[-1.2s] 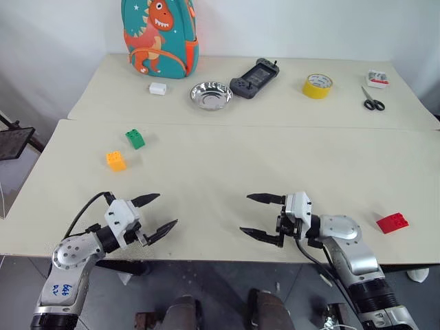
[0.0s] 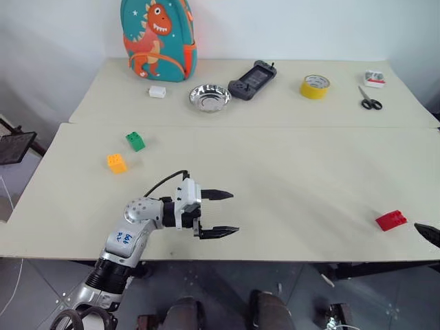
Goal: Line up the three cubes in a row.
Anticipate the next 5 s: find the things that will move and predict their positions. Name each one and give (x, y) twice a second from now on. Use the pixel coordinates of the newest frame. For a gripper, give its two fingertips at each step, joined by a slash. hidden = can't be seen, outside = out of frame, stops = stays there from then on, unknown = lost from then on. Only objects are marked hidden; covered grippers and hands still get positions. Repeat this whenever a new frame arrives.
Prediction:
red toy block: (391, 221) (397, 224) (334, 201) (273, 189) (254, 194) stops
green toy block: (135, 142) (140, 140) (134, 141) (131, 141) (132, 140) (133, 140) (132, 140) (128, 140) (134, 140) (149, 129) (200, 179)
left gripper: (234, 195)/(239, 229) (231, 199)/(235, 234) (211, 200)/(218, 233) (188, 201)/(199, 231) (144, 198)/(164, 219) (89, 193)/(120, 199) (98, 166)/(127, 172) (123, 128)/(145, 142) (128, 133)/(142, 142) (145, 122)/(152, 130) (200, 168)/(202, 182)
right gripper: (439, 199)/(414, 223) (403, 209)/(385, 221) (325, 194)/(319, 206) (261, 185)/(261, 200) (253, 181)/(253, 204) (280, 172)/(274, 204) (296, 172)/(284, 203) (292, 170)/(280, 203) (293, 173)/(281, 207) (294, 174)/(282, 207) (293, 183)/(285, 219)

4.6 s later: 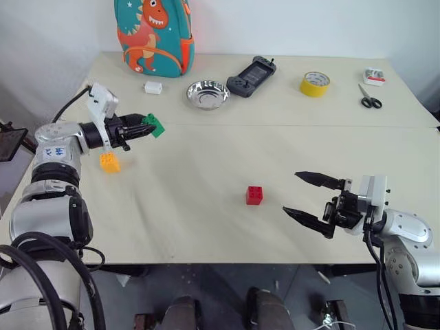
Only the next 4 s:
green toy block: (153, 126) (212, 192) (218, 192) (220, 192) (220, 192) (221, 192) (219, 192) (217, 193) (214, 193)
orange toy block: (110, 162) (110, 163) (115, 161) (116, 160) (118, 160) (122, 160) (137, 169) (152, 177) (168, 190)
left gripper: (149, 118)/(156, 126) (213, 181)/(213, 196) (219, 179)/(219, 200) (173, 186)/(184, 199) (113, 194)/(138, 197) (97, 178)/(126, 176) (122, 177)/(141, 181) (146, 176)/(157, 185) (170, 184)/(173, 197)
right gripper: (294, 174)/(283, 207) (292, 186)/(286, 222) (289, 187)/(283, 224) (278, 183)/(273, 222) (265, 177)/(260, 219) (260, 174)/(255, 217) (272, 175)/(264, 214) (284, 176)/(272, 211) (294, 178)/(279, 210)

